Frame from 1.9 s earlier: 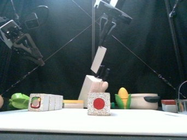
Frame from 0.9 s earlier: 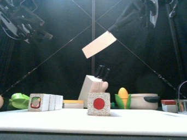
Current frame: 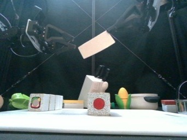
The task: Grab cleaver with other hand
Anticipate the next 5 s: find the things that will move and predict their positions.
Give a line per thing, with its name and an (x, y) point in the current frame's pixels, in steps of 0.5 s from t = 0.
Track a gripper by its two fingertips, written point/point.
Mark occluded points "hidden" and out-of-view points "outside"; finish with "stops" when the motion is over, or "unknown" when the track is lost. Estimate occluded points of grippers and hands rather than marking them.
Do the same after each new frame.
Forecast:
toy cleaver with black handle: (99, 43) (97, 39) (100, 50) (105, 61) (98, 49) (101, 60) (94, 42) (99, 40) (111, 47) (114, 46) (105, 37)
robot's left gripper: (71, 43)/(67, 35) (70, 40)/(66, 31) (68, 38)/(64, 29) (68, 39)/(63, 30) (68, 39)/(64, 30) (68, 43)/(64, 34) (68, 44)/(64, 36) stops
robot's right gripper: (118, 23)/(119, 28) (116, 20)/(116, 25) (117, 29)/(118, 35) (122, 43)/(124, 48) (119, 32)/(120, 38) (119, 41)/(121, 47) (112, 24)/(114, 32) (116, 27)/(118, 34) (122, 24)/(125, 30) (128, 26)/(132, 31) (123, 15)/(123, 22)

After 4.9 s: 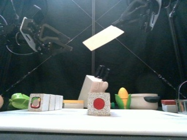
toy cleaver with black handle: (105, 36) (104, 40) (101, 42) (100, 43) (99, 44) (99, 46) (99, 48) (98, 49) (98, 48) (98, 49) (97, 53)
robot's left gripper: (68, 46)/(64, 37) (67, 44)/(62, 35) (69, 42)/(64, 30) (79, 47)/(77, 37) (80, 47)/(79, 41) (79, 46)/(79, 44) (78, 49)/(78, 46) (78, 50)/(77, 48) (77, 50)/(77, 47) (77, 49)/(75, 46) (76, 52)/(75, 49)
robot's right gripper: (123, 15)/(123, 22) (122, 22)/(122, 29) (120, 23)/(119, 29) (118, 23)/(117, 29) (118, 23)/(117, 29) (117, 26)/(117, 32) (119, 31)/(121, 42) (121, 27)/(127, 42) (125, 23)/(128, 39) (123, 28)/(122, 42) (122, 33)/(121, 46)

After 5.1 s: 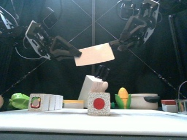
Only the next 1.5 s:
toy cleaver with black handle: (97, 53) (97, 55) (96, 61) (96, 68)
robot's left gripper: (76, 52)/(75, 50) (76, 52)/(75, 50) (75, 58)/(74, 56) (76, 65)/(75, 64)
robot's right gripper: (122, 35)/(121, 47) (121, 38)/(120, 49) (120, 48)/(120, 53) (122, 60)/(122, 62)

